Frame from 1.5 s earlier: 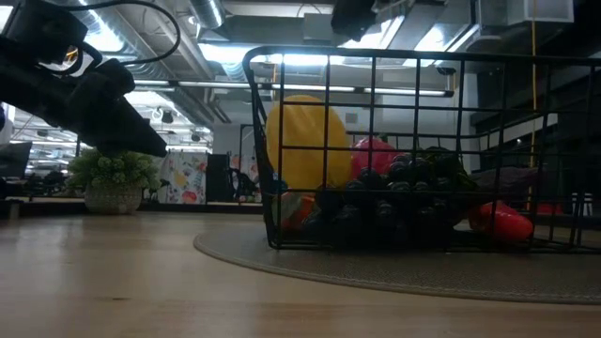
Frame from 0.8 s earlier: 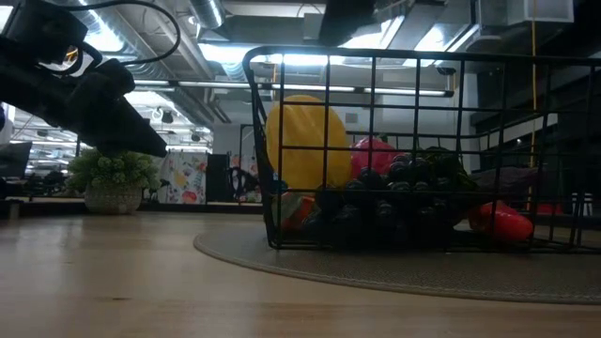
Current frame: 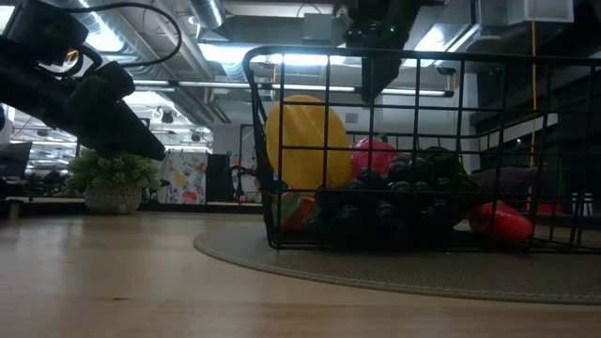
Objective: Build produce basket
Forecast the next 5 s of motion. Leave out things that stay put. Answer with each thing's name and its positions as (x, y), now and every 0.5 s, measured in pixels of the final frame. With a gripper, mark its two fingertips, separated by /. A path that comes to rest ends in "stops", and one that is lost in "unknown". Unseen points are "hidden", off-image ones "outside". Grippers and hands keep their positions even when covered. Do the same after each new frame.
right gripper: (366, 100)/(369, 103) (365, 130)/(365, 134) (365, 159)/(361, 164) (364, 177)/(358, 182) (363, 186)/(356, 189) stops

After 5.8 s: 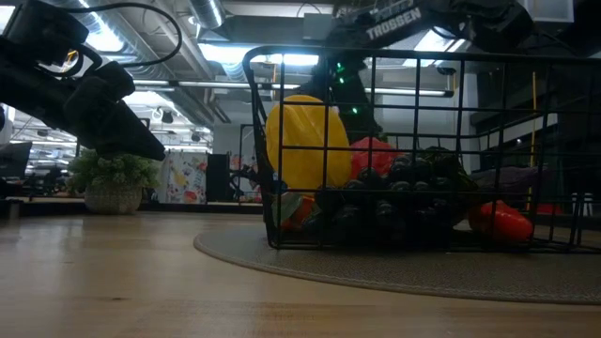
green pear: hidden hidden (342, 90) (366, 102) (389, 115) (413, 127) (457, 138) (484, 145) stops
right gripper: (357, 172)/(353, 174) (346, 132)/(342, 134) (349, 54)/(346, 56) outside outside outside outside outside (306, 122)/(300, 131) (288, 159)/(285, 164) (291, 182)/(286, 186)

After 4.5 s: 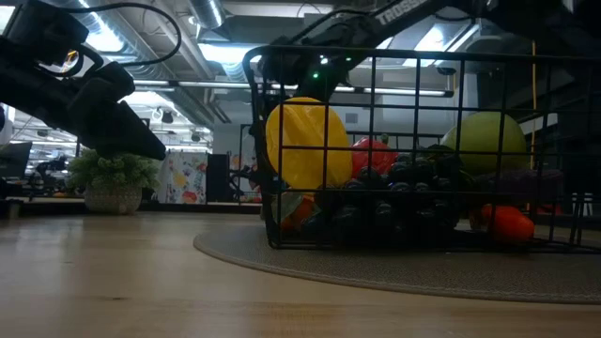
bunch of oranges with leaves: hidden hidden hidden hidden (338, 127) (373, 74) (433, 0) (475, 0) (474, 5) (473, 5) (479, 1)
right gripper: (288, 159)/(285, 164) (291, 182)/(286, 186) (297, 192)/(293, 193) (300, 169)/(297, 171) (329, 107)/(325, 109) (347, 54)/(343, 56) outside outside outside outside outside

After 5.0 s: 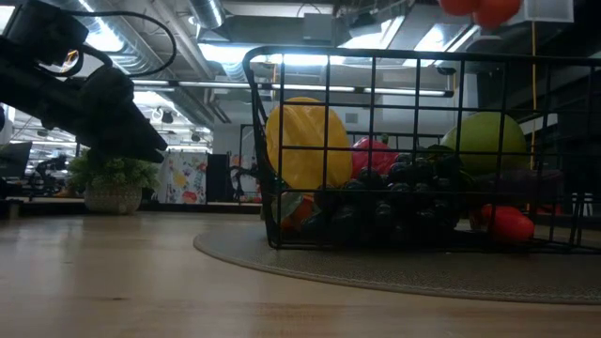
bunch of oranges with leaves: (479, 1) (474, 0) (470, 0) (469, 0) (469, 0) (410, 0) (431, 29) (430, 39) (419, 41) (430, 38) (424, 34)
left gripper: (166, 146)/(162, 161) (163, 114)/(167, 128) (161, 95)/(168, 108) (159, 98)/(162, 107) (158, 101)/(157, 107) stops

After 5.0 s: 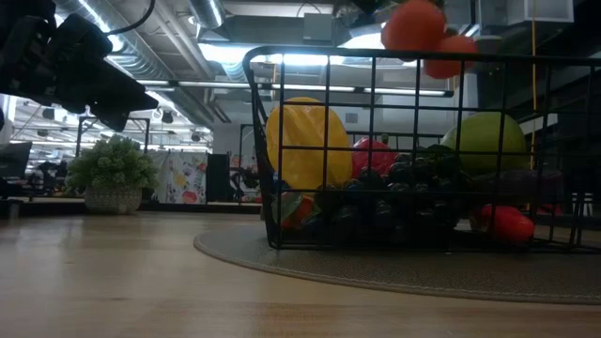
bunch of oranges with leaves: (424, 34) (381, 115) (373, 131) stops
right gripper: outside outside outside (374, 80)/(381, 83) (421, 90)/(424, 110) (467, 95)/(471, 115) (483, 90)/(487, 109) (488, 88)/(491, 107) (486, 88)/(490, 107) (481, 88)/(486, 108) (480, 88)/(485, 108)

